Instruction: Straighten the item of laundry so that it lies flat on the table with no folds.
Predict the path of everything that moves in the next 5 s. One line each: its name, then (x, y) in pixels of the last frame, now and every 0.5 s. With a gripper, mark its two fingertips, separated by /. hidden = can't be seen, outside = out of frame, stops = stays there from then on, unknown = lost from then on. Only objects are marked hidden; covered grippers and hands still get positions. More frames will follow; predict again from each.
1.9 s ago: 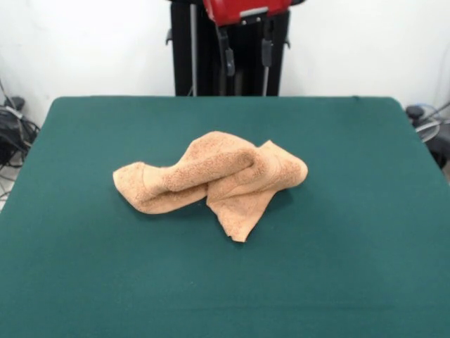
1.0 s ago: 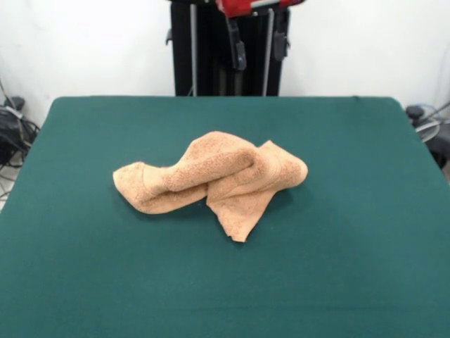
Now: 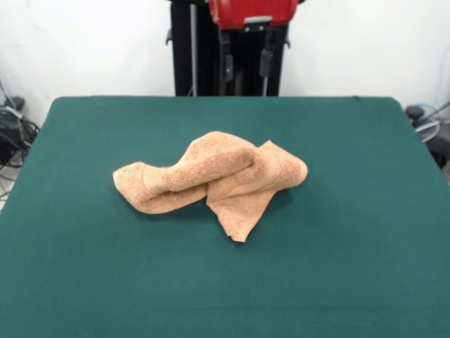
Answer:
gripper: (263, 75)/(235, 79) (255, 86)/(228, 88) (262, 88)/(236, 88) (261, 86)/(234, 82) (261, 82)/(233, 77) (287, 74)/(257, 70) (341, 68)/(312, 65) (343, 54)/(313, 50) (312, 59)/(283, 53) (298, 78)/(269, 72) (288, 84)/(261, 77)

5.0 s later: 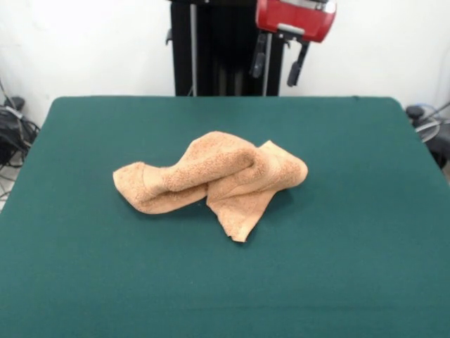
gripper: (287, 84)/(261, 77) (299, 89)/(272, 82) (313, 89)/(286, 82) (305, 100)/(280, 93) (302, 106)/(277, 98) (298, 105)/(271, 96) (303, 107)/(276, 97) (306, 103)/(280, 93) (300, 111)/(274, 100) (293, 115)/(267, 104) (286, 107)/(262, 94)

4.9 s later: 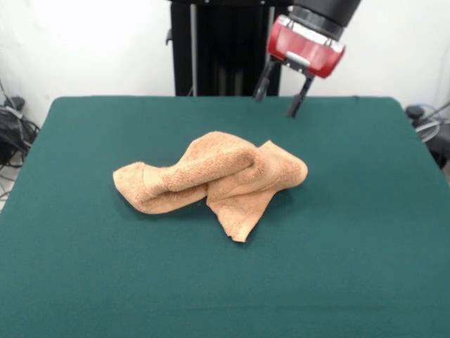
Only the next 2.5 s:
gripper: (285, 114)/(260, 102) (286, 81)/(260, 69) (245, 93)/(218, 80) (261, 109)/(235, 97) (276, 121)/(250, 110) (286, 129)/(259, 119)

